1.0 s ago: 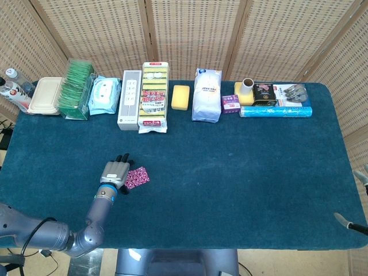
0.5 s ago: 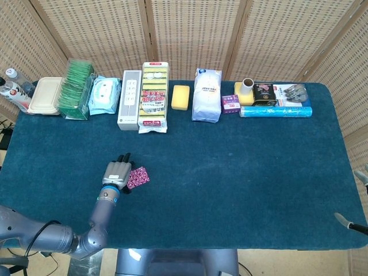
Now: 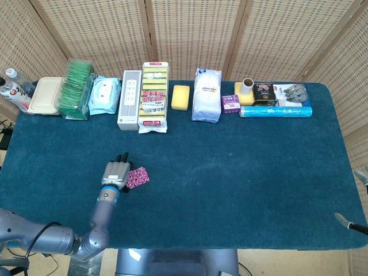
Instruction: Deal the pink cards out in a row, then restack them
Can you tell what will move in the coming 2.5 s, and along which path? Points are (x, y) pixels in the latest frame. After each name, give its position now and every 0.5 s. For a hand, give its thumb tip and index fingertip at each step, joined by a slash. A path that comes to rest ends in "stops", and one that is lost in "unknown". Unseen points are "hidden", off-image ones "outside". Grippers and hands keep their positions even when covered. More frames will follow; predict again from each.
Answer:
left robot hand: (127, 191)/(132, 164) (127, 191)/(131, 165) (129, 193)/(132, 165) (129, 192)/(132, 165) (128, 192)/(130, 165) (124, 189)/(127, 154)

